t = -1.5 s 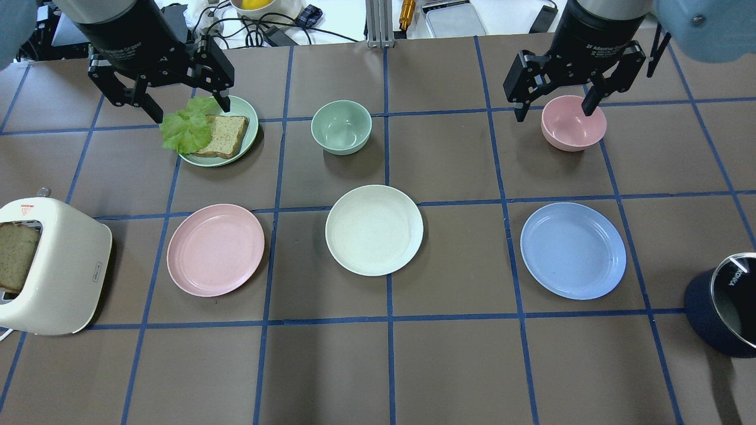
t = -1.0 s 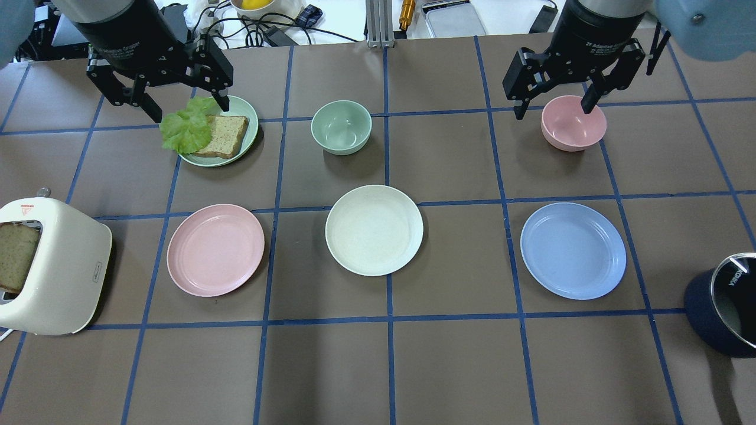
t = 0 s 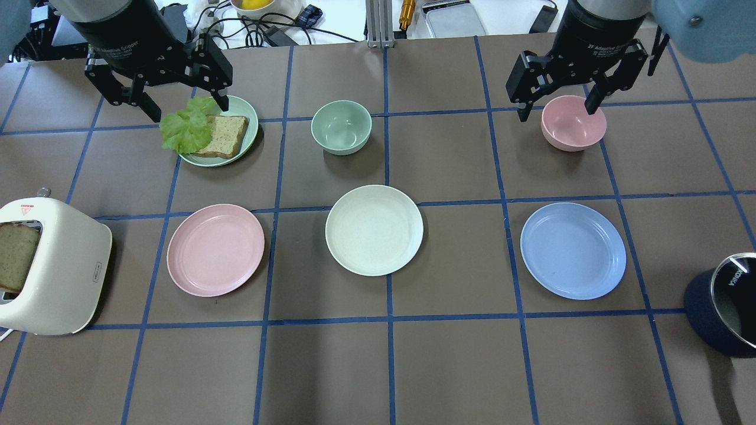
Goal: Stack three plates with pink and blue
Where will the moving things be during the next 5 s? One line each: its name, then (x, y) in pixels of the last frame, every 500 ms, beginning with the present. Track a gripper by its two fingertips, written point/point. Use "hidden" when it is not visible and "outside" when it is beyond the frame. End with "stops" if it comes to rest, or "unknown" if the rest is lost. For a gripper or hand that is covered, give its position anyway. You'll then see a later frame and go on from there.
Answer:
pink plate: (215, 249) (215, 249) (215, 249) (215, 249) (215, 249) (215, 249) (215, 249) (215, 250) (215, 251) (216, 257) (233, 240)
robot's left gripper: (162, 117)/(224, 106) (162, 118)/(224, 107) (161, 117)/(224, 107) (170, 131)/(230, 122) (199, 195)/(252, 187) (220, 242)/(267, 235) (230, 244)/(272, 238) (240, 251)/(276, 245) (253, 251)/(270, 249) (260, 247)/(264, 246) (274, 226)/(276, 226)
robot's right gripper: (526, 117)/(588, 111) (544, 118)/(605, 110) (593, 145)/(649, 138) (619, 185)/(668, 180) (617, 224)/(665, 215) (611, 245)/(656, 236) (608, 241)/(646, 234) (604, 237)/(637, 231) (605, 236)/(631, 232) (608, 236)/(627, 233) (610, 236)/(622, 234)

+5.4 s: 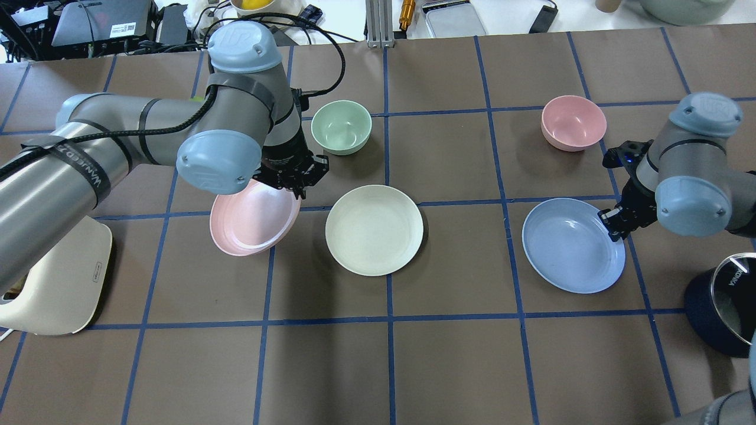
pink plate: (255, 212) (300, 213) (336, 220) (372, 227) stops
blue plate: (573, 246) (576, 241) (578, 235) (581, 228) (575, 214) (568, 199) (529, 187) (485, 181) (445, 181) (412, 190) (390, 201)
robot's left gripper: (299, 195)/(301, 195) (373, 196)/(375, 196) (409, 203)/(412, 203) (418, 214)/(420, 214) (410, 213)/(430, 212) (363, 174)/(413, 165) (284, 138)/(341, 121) (213, 126)/(273, 107) (157, 104)/(218, 84) (153, 99)/(213, 77) (161, 119)/(221, 100)
robot's right gripper: (612, 237)/(618, 236) (614, 236)/(617, 235) (624, 221)/(627, 220) (628, 214)/(630, 214) (629, 202)/(631, 202) (620, 190)/(622, 190) (582, 181)/(584, 181) (534, 175)/(536, 175) (493, 180)/(495, 181) (457, 192)/(459, 192) (431, 203)/(434, 203)

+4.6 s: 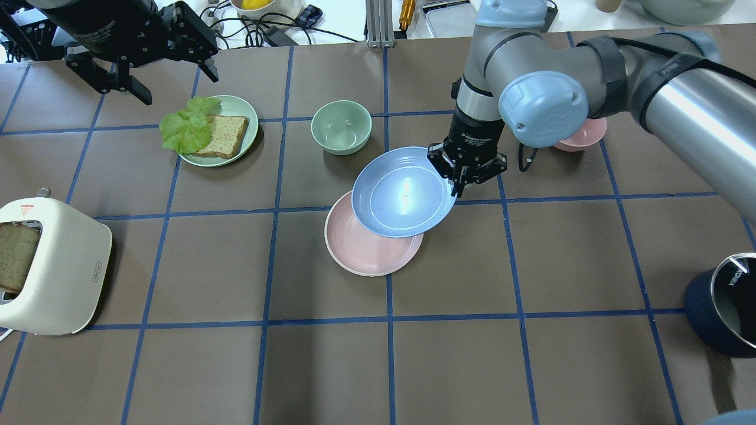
blue plate: (404, 192) (386, 204) (372, 212) (367, 215) (364, 222) (365, 226) (371, 229) stops
robot's left gripper: (156, 105)/(217, 84) (158, 119)/(218, 102) (145, 121)/(207, 110) (145, 123)/(208, 114) (145, 124)/(208, 114) (146, 124)/(208, 115) (145, 124)/(207, 114) (145, 124)/(208, 114) (146, 126)/(209, 116) (146, 131)/(209, 122) (147, 134)/(210, 125)
robot's right gripper: (449, 195)/(452, 195) (429, 205)/(431, 206) (419, 215)/(422, 215) (414, 218)/(416, 219) (411, 225)/(413, 226) (413, 231)/(415, 232) (404, 222)/(423, 226) (399, 199)/(430, 206) (409, 167)/(444, 173) (451, 153)/(490, 154) (493, 150)/(535, 148)

